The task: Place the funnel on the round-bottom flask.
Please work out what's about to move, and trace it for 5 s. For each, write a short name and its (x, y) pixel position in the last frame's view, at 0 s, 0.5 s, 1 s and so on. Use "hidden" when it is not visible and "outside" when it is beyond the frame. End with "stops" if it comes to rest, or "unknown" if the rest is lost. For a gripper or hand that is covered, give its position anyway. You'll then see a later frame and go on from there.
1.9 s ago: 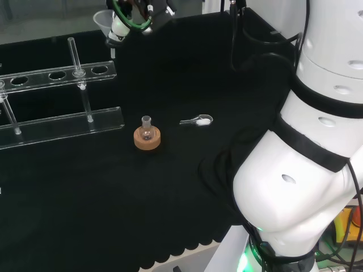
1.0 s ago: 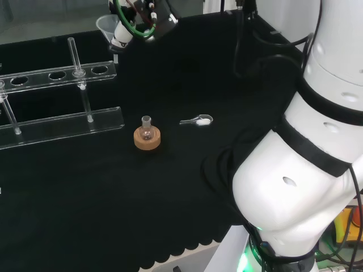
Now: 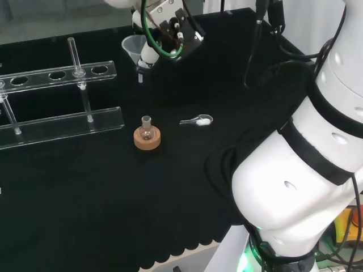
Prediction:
translucent plastic funnel: (137, 54) (141, 64) (146, 74) (143, 82) (141, 88) (143, 90) (143, 92) (144, 94) (144, 97) (145, 99) (139, 104)
robot's hand: (151, 56) (154, 67) (160, 76) (157, 83) (154, 89) (156, 92) (156, 93) (156, 96) (158, 99) (158, 101) (149, 107)

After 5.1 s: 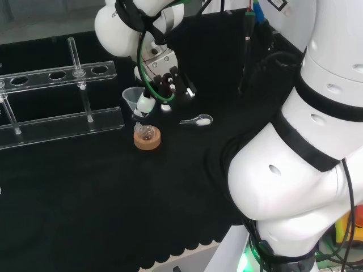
translucent plastic funnel: (137, 105) (145, 104) (145, 104) (155, 98) (155, 96) (151, 100) (148, 104) (144, 108) stops
robot's hand: (150, 107) (158, 108) (159, 107) (166, 102) (168, 97) (167, 100) (164, 107) (157, 109) (155, 111) (155, 112) (150, 110)

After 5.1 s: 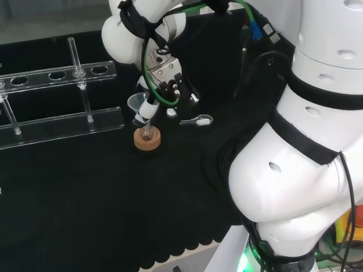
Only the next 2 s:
robot's hand: (148, 110) (140, 103) (138, 92) (141, 76) (138, 53)

